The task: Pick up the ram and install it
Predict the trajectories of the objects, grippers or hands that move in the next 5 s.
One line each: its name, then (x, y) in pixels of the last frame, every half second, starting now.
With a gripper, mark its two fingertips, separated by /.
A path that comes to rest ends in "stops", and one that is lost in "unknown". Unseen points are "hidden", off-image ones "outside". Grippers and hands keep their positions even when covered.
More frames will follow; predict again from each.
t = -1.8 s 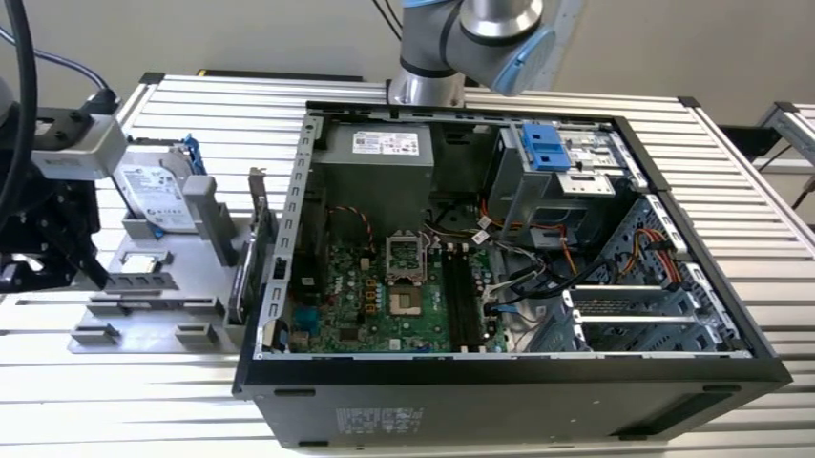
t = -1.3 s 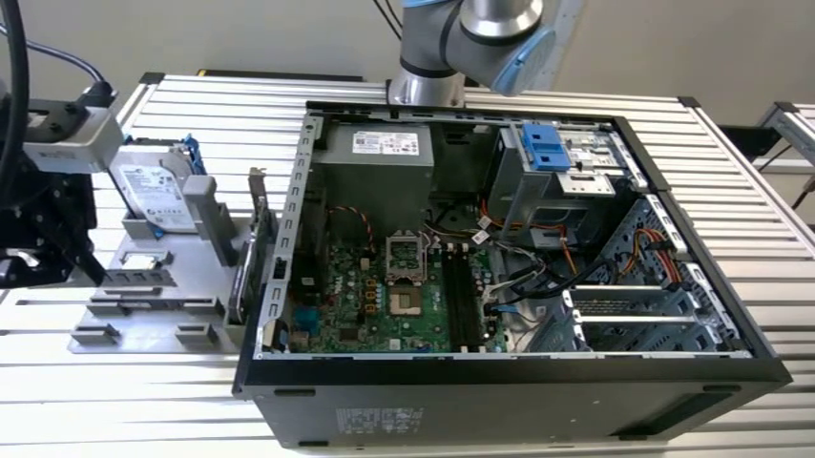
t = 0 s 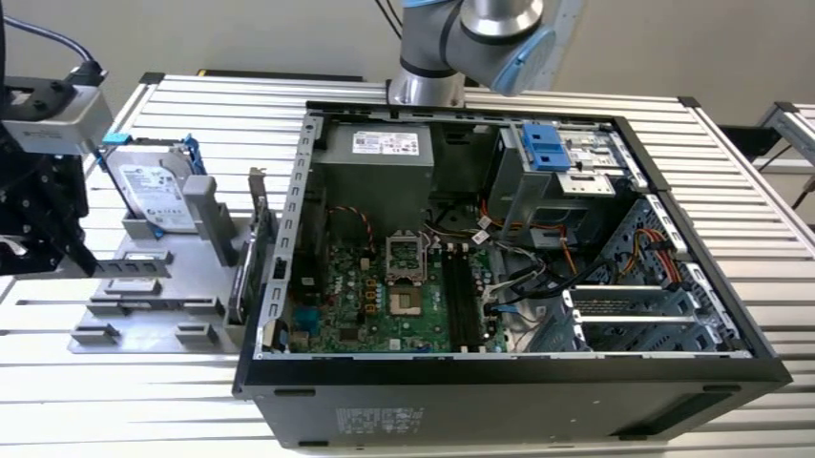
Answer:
RAM stick: (92, 268) (88, 264) (85, 260) (81, 257) (79, 253) (75, 250) (71, 245) (67, 240) (64, 236) (61, 231) (57, 228)
gripper: (84, 272)/(84, 272) (81, 268)/(81, 268) (77, 265)/(77, 265) (74, 261)/(74, 261) (71, 257)/(71, 257) (67, 254)/(67, 254) (64, 249)/(64, 249) (60, 245)/(60, 245) (55, 240)/(55, 240) (51, 236)/(51, 236) (47, 231)/(47, 231)

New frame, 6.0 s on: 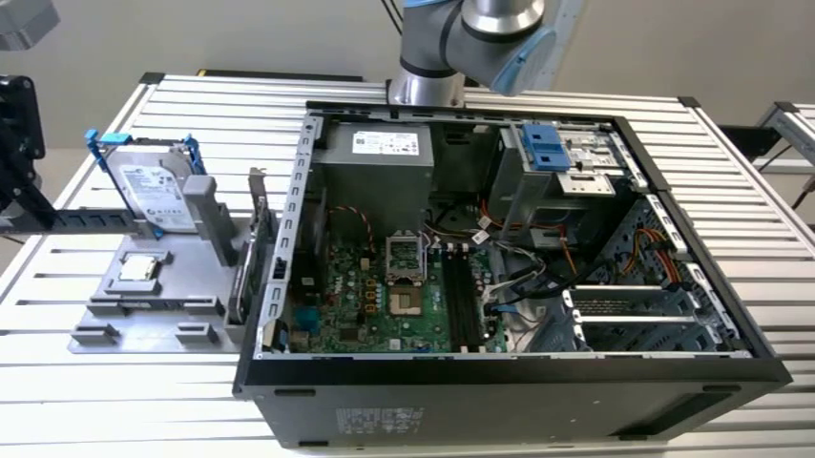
RAM stick: (48, 221) (58, 221) (68, 221) (78, 221) (87, 221) (100, 221) (113, 221) (125, 222) (138, 223) (152, 223) (165, 223)
gripper: (41, 225)/(41, 225) (44, 225)/(44, 225) (56, 225)/(56, 225) (69, 225)/(69, 225) (82, 225)/(82, 225) (94, 225)/(94, 225) (107, 225)/(107, 225) (120, 226)/(120, 226) (133, 226)/(133, 226) (147, 226)/(147, 226) (163, 226)/(163, 226)

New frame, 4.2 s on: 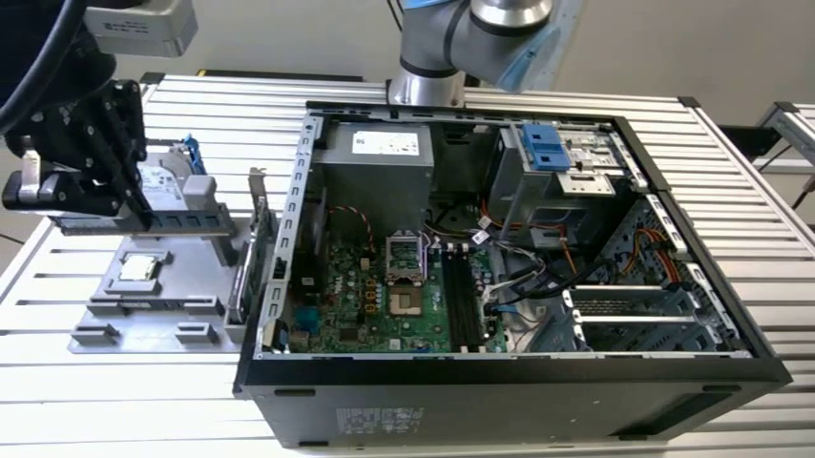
RAM stick: (144, 223) (157, 223) (171, 223) (186, 223) (201, 223) (216, 223) (231, 224) (243, 224) (258, 224) (274, 224) (292, 224)
gripper: (139, 226)/(139, 226) (153, 226)/(153, 226) (169, 226)/(169, 226) (185, 226)/(185, 226) (201, 226)/(201, 226) (215, 226)/(215, 226) (230, 226)/(230, 226) (246, 226)/(246, 226) (261, 226)/(261, 226) (276, 227)/(276, 227) (290, 227)/(290, 227)

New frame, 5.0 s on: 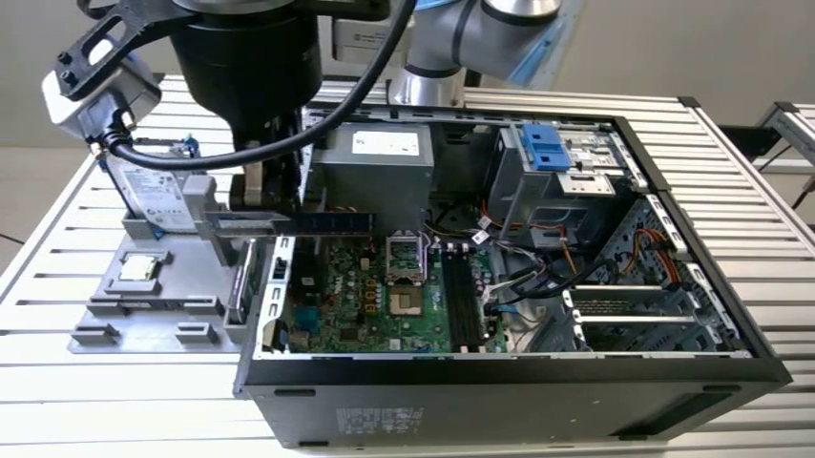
RAM stick: (292, 224) (305, 224) (317, 224) (328, 224) (338, 224) (350, 224) (361, 224) (372, 224) (383, 224) (395, 224) (406, 224)
gripper: (290, 227)/(290, 227) (305, 227)/(305, 227) (317, 227)/(317, 227) (323, 227)/(323, 227) (336, 227)/(336, 227) (349, 227)/(349, 227) (360, 227)/(360, 227) (370, 227)/(370, 227) (381, 227)/(381, 227) (392, 228)/(392, 228) (405, 228)/(405, 228)

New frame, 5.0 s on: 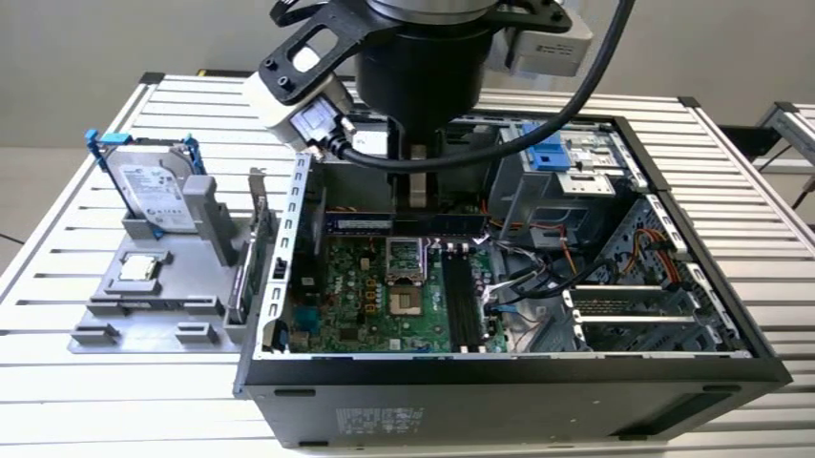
RAM stick: (406, 224) (422, 224) (437, 224) (452, 225) (468, 225) (483, 225) (498, 225) (509, 225) (517, 225) stops
gripper: (405, 228)/(405, 228) (419, 228)/(419, 228) (434, 228)/(434, 228) (448, 228)/(448, 228) (462, 228)/(462, 228) (475, 228)/(475, 228) (489, 229)/(489, 229) (501, 229)/(501, 229) (510, 229)/(510, 229) stops

